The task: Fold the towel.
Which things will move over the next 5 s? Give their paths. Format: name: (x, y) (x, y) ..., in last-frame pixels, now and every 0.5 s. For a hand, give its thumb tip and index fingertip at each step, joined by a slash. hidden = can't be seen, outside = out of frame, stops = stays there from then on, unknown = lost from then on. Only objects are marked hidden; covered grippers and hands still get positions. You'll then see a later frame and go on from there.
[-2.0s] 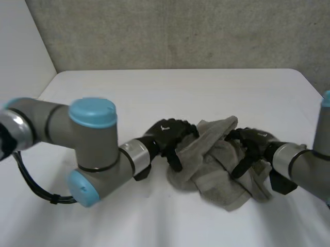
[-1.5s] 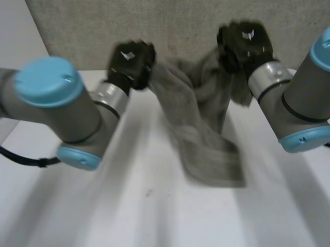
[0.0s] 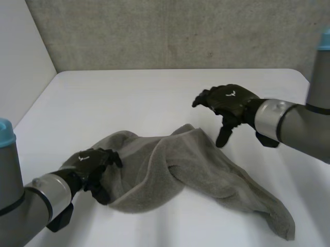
grey towel: (178, 174) (180, 169) (184, 155) (179, 120) (165, 56) (169, 109) (165, 143) (166, 142) (166, 140) (164, 138) (163, 134)
left robot hand: (105, 201)/(121, 165) (108, 213)/(122, 173) (113, 198)/(124, 155) (106, 139)/(113, 106) (77, 34)/(79, 18) (96, 130)/(106, 112) (94, 160)/(106, 140) (88, 164)/(98, 147) (86, 164)/(95, 148) (83, 165)/(93, 148) (75, 160)/(85, 142)
right robot hand: (219, 145)/(194, 105) (184, 134)/(167, 112) (185, 100)/(174, 89) (220, 66)/(207, 56) (264, 11)/(258, 9) (228, 135)/(213, 114) (239, 168)/(224, 139) (257, 177)/(240, 150) (258, 171)/(245, 152) (254, 155)/(244, 143) (260, 146)/(251, 134)

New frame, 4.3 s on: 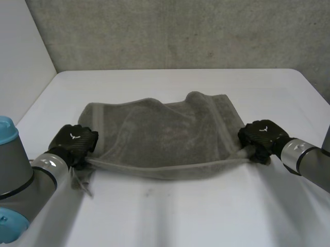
grey towel: (165, 139) (163, 136) (164, 131) (165, 127) (171, 161) (173, 39) (173, 104) (173, 156) (175, 150) stops
left robot hand: (84, 165)/(93, 149) (82, 165)/(92, 148) (65, 153)/(75, 134) (49, 141)/(58, 121) (63, 143)/(75, 130) (42, 8)/(45, 0) (42, 98)/(52, 85) (49, 163)/(64, 146) (82, 130)/(94, 117) (85, 122)/(100, 96) (82, 123)/(100, 83)
right robot hand: (253, 158)/(243, 146) (255, 149)/(245, 138) (268, 141)/(260, 128) (281, 133)/(274, 118) (298, 147)/(283, 133) (309, 7)/(304, 0) (303, 105)/(290, 94) (294, 177)/(276, 163) (276, 147)/(264, 134) (279, 133)/(268, 106) (285, 139)/(272, 100)

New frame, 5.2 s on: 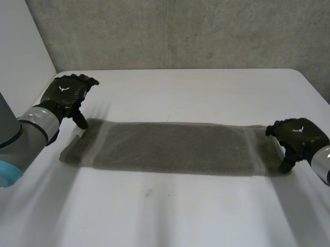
grey towel: (176, 149) (184, 148) (227, 153) (186, 153) (180, 154) (174, 156) (167, 157) (160, 158) stops
left robot hand: (85, 127)/(97, 83) (86, 133)/(99, 89) (80, 130)/(94, 84) (78, 133)/(92, 85) (107, 129)/(126, 82) (117, 132)/(133, 84) (127, 134)/(141, 86) (137, 136)/(148, 89) (111, 117)/(119, 62) (85, 97)/(90, 36) (80, 86)/(84, 19)
right robot hand: (283, 171)/(267, 134) (294, 164)/(284, 143) outside (144, 140)/(133, 123) (190, 143)/(172, 98) (192, 143)/(174, 97) (193, 142)/(176, 95) (194, 142)/(178, 93) (218, 114)/(206, 61) (243, 87)/(235, 29) (251, 84)/(245, 26)

